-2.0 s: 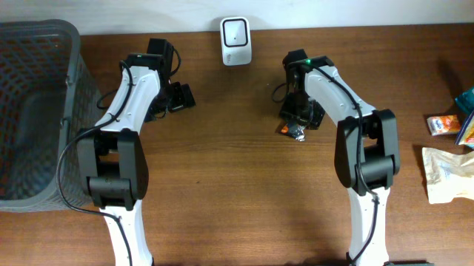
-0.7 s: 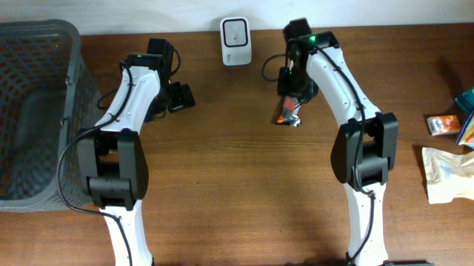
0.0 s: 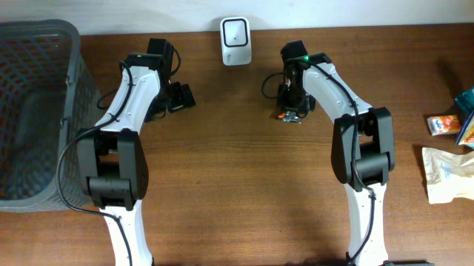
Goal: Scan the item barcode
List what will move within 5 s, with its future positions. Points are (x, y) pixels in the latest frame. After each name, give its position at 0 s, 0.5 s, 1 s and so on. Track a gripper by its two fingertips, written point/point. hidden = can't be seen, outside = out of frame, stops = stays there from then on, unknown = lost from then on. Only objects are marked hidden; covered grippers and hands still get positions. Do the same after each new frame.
red and black snack packet: (292, 105) (273, 50) (236, 17) (237, 28) (266, 32) (371, 56) (445, 120) (428, 143) stops
cream flat pouch: (451, 175) (451, 175) (451, 175) (451, 175) (451, 175) (451, 175) (451, 177) (452, 187) (452, 187) hidden hidden
blue-edged box: (468, 131) (468, 131) (468, 131) (468, 131) (468, 131) (468, 131) (469, 133) (471, 140) stops
robot's right gripper: (288, 110)/(295, 111) (269, 60)/(274, 61) (226, 25)/(234, 26) (235, 45)/(243, 46) (246, 51)/(255, 53) (387, 61)/(396, 67) (454, 118)/(463, 129) (454, 120)/(466, 138) (430, 102)/(448, 120) (364, 172)/(397, 182) (349, 197)/(392, 211)

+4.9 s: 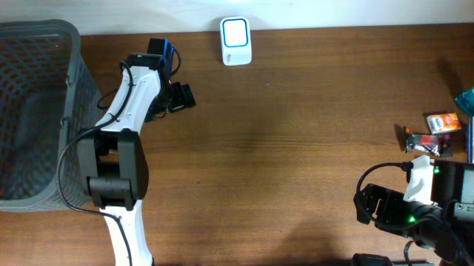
robot's left gripper: (158, 118)/(189, 107) (158, 118)/(189, 107) (158, 118)/(189, 107) (158, 118)/(189, 107) (158, 118)/(189, 107) (158, 118)/(189, 107) (158, 118)/(189, 107) (158, 118)/(189, 107) (158, 118)/(189, 107) (154, 114)/(187, 103) (145, 119)/(184, 116)
robot's right gripper: (349, 197)/(392, 211) (344, 184)/(385, 194) (313, 179)/(350, 165) (315, 167)/(352, 156) (320, 166)/(357, 159) (330, 163)/(370, 159) stops

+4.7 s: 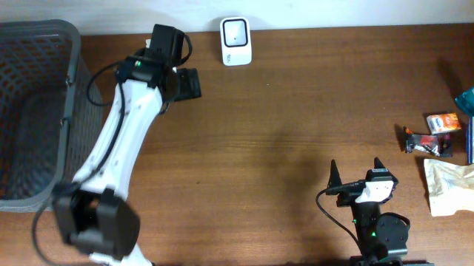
robot's left gripper: (153, 95)/(190, 88) (133, 139)/(175, 138) (120, 177)/(163, 179) (110, 164)/(153, 160) (115, 170)/(156, 167) (108, 172)/(149, 166) stops

